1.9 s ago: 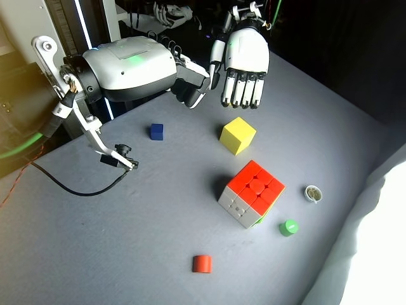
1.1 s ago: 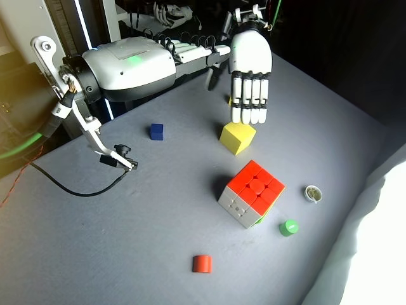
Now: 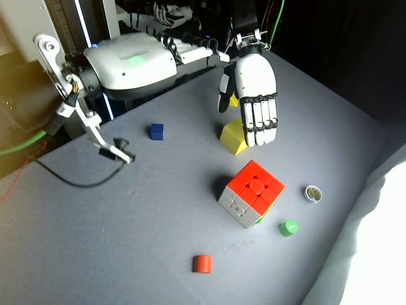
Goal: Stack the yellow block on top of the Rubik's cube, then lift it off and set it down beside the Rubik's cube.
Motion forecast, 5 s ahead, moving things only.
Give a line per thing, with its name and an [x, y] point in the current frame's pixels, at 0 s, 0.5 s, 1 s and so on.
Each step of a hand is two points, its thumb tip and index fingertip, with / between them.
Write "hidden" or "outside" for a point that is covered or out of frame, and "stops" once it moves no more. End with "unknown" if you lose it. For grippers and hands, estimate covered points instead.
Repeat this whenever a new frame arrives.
yellow block: [238, 135] [238, 135] [238, 135] [238, 135] [237, 133] [240, 134] [247, 137] [260, 139] [273, 142] [273, 149] [263, 158]
left robot hand: [192, 70]/[227, 58] [194, 93]/[224, 88] [195, 116]/[221, 118] [198, 120]/[223, 122] [199, 120]/[224, 122] [199, 120]/[225, 122] [199, 119]/[225, 121] [199, 118]/[226, 119] [199, 117]/[227, 118] [200, 113]/[232, 111] [200, 112]/[235, 107]
right robot hand: [221, 112]/[251, 146] [222, 117]/[250, 149] [223, 122]/[249, 153] [225, 124]/[250, 155] [228, 122]/[247, 153] [231, 123]/[246, 152] [239, 124]/[251, 154] [254, 126]/[265, 158] [269, 129]/[279, 162] [270, 135]/[278, 171] [261, 143]/[267, 182]

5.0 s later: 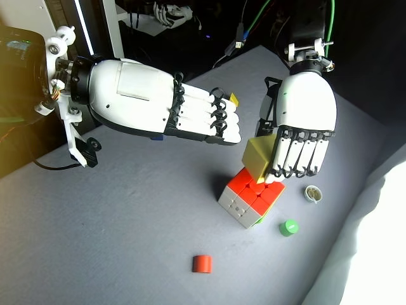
yellow block: [263, 158] [256, 166] [257, 166] [265, 170] [265, 173] [262, 176] [259, 177] stops
left robot hand: [200, 112]/[235, 107] [200, 118]/[236, 121] [193, 126]/[228, 135] [174, 137]/[211, 155] [164, 155]/[214, 204] [164, 160]/[219, 220] [167, 154]/[222, 213] [167, 151]/[222, 208] stops
right robot hand: [261, 143]/[267, 182] [254, 149]/[259, 191] [255, 151]/[259, 191] [263, 154]/[269, 194] [262, 158]/[269, 199] [259, 160]/[266, 201] [258, 161]/[264, 203] [255, 161]/[269, 210] [240, 160]/[274, 218] [227, 144]/[285, 216] [234, 132]/[305, 205]

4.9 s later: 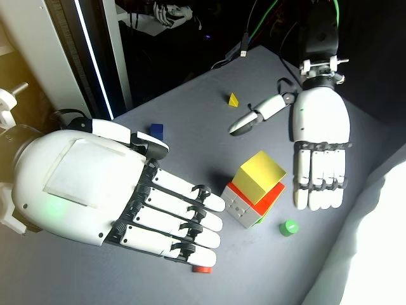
left robot hand: [169, 150]/[225, 205] [172, 147]/[226, 210] [188, 134]/[240, 199] [214, 125]/[265, 188] [236, 129]/[297, 180] [235, 139]/[309, 177] [241, 140]/[311, 181] [247, 140]/[312, 184] [245, 145]/[303, 186] [244, 148]/[302, 188] [242, 148]/[298, 185]
right robot hand: [230, 133]/[301, 209] [250, 128]/[324, 191] [245, 114]/[309, 168] [225, 97]/[277, 148] [202, 85]/[249, 135] [197, 80]/[244, 129] [188, 67]/[224, 120] [179, 53]/[205, 111] stops

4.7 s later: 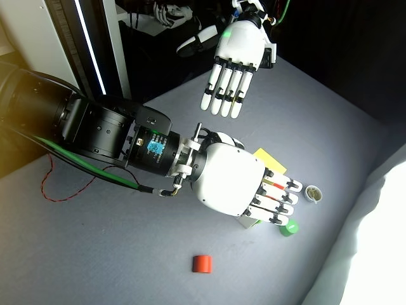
yellow block: [258, 175] [256, 171] [254, 168] [251, 164] [229, 162] [208, 160] [186, 158] [189, 161] [190, 169] [187, 175] [183, 177]
left robot hand: [244, 149]/[302, 188] [241, 147]/[296, 183] [237, 146]/[290, 178] [233, 145]/[284, 173] [213, 145]/[261, 172] [192, 144]/[237, 171] [171, 144]/[214, 170] [176, 150]/[214, 173] [177, 158]/[214, 180] [174, 165]/[209, 187] [170, 168]/[204, 189]
right robot hand: [176, 52]/[204, 110] [177, 54]/[204, 110] [178, 55]/[204, 110] [178, 57]/[205, 110] [179, 57]/[205, 110] [180, 57]/[206, 110] [180, 58]/[206, 110] [182, 59]/[208, 110] stops

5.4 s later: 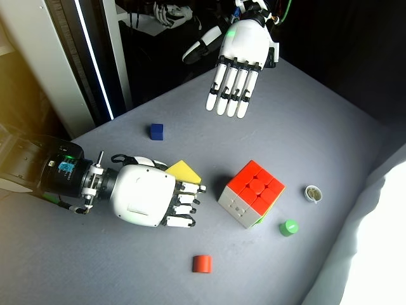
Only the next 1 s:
left robot hand: [169, 168]/[204, 189] [171, 160]/[212, 195] [173, 152]/[219, 201]
right robot hand: [183, 61]/[209, 110] [179, 60]/[205, 111] [176, 60]/[201, 111]

